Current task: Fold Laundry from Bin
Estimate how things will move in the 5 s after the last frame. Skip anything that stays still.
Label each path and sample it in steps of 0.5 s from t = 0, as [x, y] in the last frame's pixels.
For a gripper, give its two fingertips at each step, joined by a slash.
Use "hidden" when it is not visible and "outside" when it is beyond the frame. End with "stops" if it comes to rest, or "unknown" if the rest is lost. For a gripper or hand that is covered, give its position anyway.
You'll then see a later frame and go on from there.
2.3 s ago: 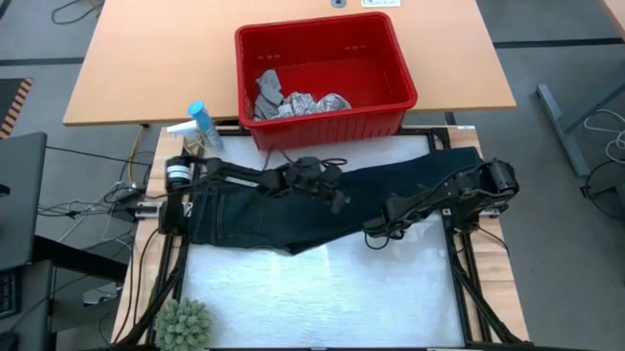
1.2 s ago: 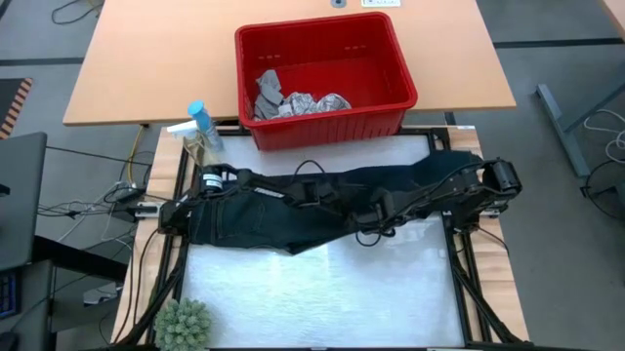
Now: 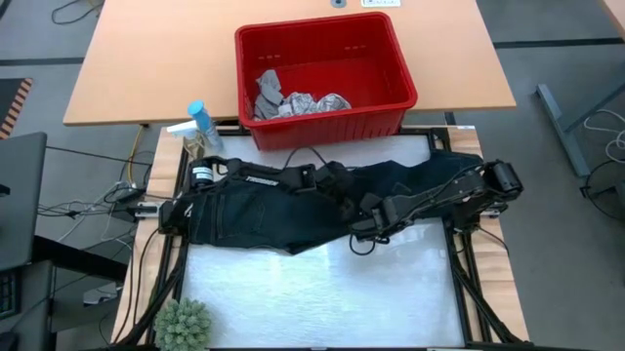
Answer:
robot's left gripper: [356, 197]/[356, 197] [349, 190]/[349, 190] [348, 191]/[348, 191] [349, 193]/[349, 193] [349, 193]/[349, 193] [349, 193]/[349, 193] [345, 191]/[345, 191] [342, 191]/[342, 191] [343, 192]/[343, 192] stops
robot's right gripper: [384, 206]/[385, 206] [398, 213]/[399, 212] [402, 209]/[405, 199] [393, 223]/[389, 209] [379, 221]/[372, 210] [376, 214]/[373, 209] [383, 220]/[383, 219] [391, 215]/[390, 209] [409, 188]/[419, 182] [432, 168]/[448, 168] [430, 160]/[443, 165]

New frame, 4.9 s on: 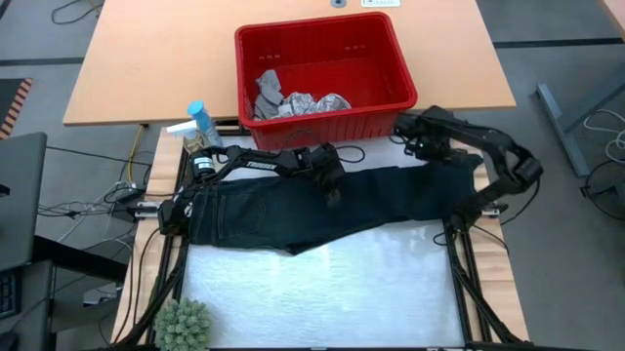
robot's left gripper: [343, 196]/[343, 196] [343, 198]/[343, 198] [343, 197]/[343, 197] [343, 197]/[343, 197] [342, 197]/[342, 197] [344, 191]/[344, 191] [308, 187]/[308, 187] [264, 179]/[264, 179] [233, 166]/[233, 166] [225, 162]/[225, 162] [235, 165]/[235, 167]
robot's right gripper: [433, 162]/[447, 165] [427, 161]/[437, 167] [435, 167]/[439, 169] [430, 162]/[430, 162] [419, 138]/[419, 138] [387, 128]/[387, 128] [373, 121]/[373, 121] [357, 119]/[357, 119] [319, 141]/[319, 141] [301, 158]/[308, 155] [338, 172]/[352, 161]

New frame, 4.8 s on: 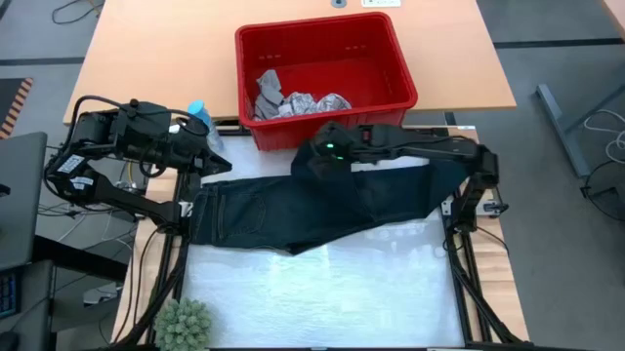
robot's left gripper: [232, 166]/[233, 167] [237, 162]/[237, 165] [237, 161]/[237, 163] [237, 156]/[238, 158] [254, 166]/[255, 168] [263, 177]/[263, 180] [260, 181]/[260, 183] stops
robot's right gripper: [314, 156]/[327, 145] [344, 186]/[357, 177] [343, 186]/[352, 180] [326, 182]/[326, 182] [310, 217]/[312, 215] [318, 216]/[322, 206] [334, 185]/[346, 178] [337, 172]/[349, 175] [332, 179]/[344, 183] [334, 184]/[340, 186] [328, 179]/[329, 179]

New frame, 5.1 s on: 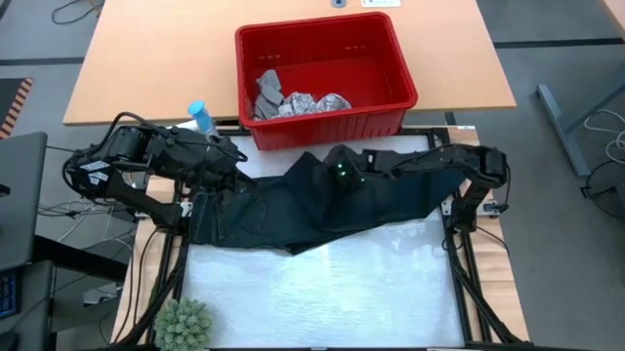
robot's left gripper: [257, 185]/[258, 187] [258, 181]/[258, 184] [257, 181]/[258, 183] [258, 181]/[259, 183] [265, 182]/[265, 184] [265, 181]/[265, 183] [265, 179]/[265, 181] [265, 178]/[265, 181] [272, 180]/[273, 182] [298, 203]/[298, 205] [292, 218]/[292, 218]
robot's right gripper: [320, 180]/[321, 180] [298, 195]/[299, 195] [270, 210]/[271, 209] [270, 222]/[273, 217] [315, 188]/[319, 176] [341, 177]/[342, 164] [342, 183]/[341, 170] [344, 185]/[343, 178] [345, 175]/[345, 175] [348, 174]/[349, 173] [347, 180]/[346, 177]

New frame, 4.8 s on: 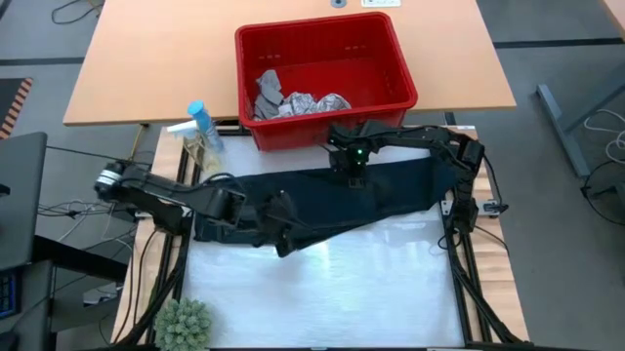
robot's left gripper: [301, 219]/[302, 220] [281, 221]/[281, 221] [273, 217]/[273, 217] stops
robot's right gripper: [347, 178]/[347, 176] [348, 177]/[347, 170] [338, 179]/[335, 169] [333, 177]/[330, 168] [337, 184]/[334, 175] [340, 186]/[337, 178] [337, 169]/[336, 168] [348, 171]/[348, 168] [354, 165]/[354, 163] [359, 169]/[360, 167] [364, 173]/[364, 173]

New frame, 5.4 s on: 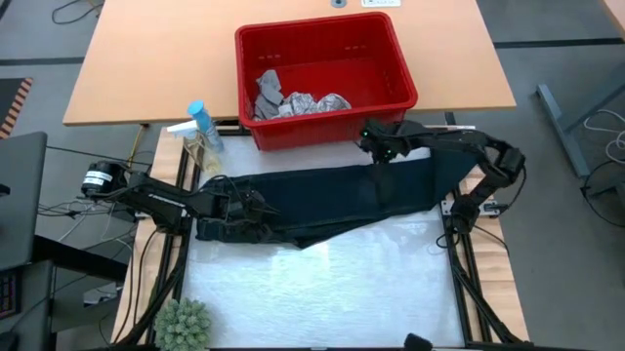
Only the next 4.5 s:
robot's left gripper: [270, 220]/[270, 220] [311, 195]/[311, 195] [342, 189]/[342, 189] [365, 199]/[365, 199] [376, 208]/[376, 208] [361, 211]/[361, 211] [358, 210]/[358, 210] [357, 210]/[357, 210] [356, 211]/[356, 211] [358, 219]/[358, 219]
robot's right gripper: [377, 156]/[378, 155] [379, 195]/[379, 194] [374, 218]/[374, 217] [374, 216]/[374, 215] [377, 173]/[378, 169] [371, 168]/[371, 158] [366, 170]/[365, 162] [367, 174]/[366, 171] [367, 159]/[367, 159] [368, 150]/[370, 143]

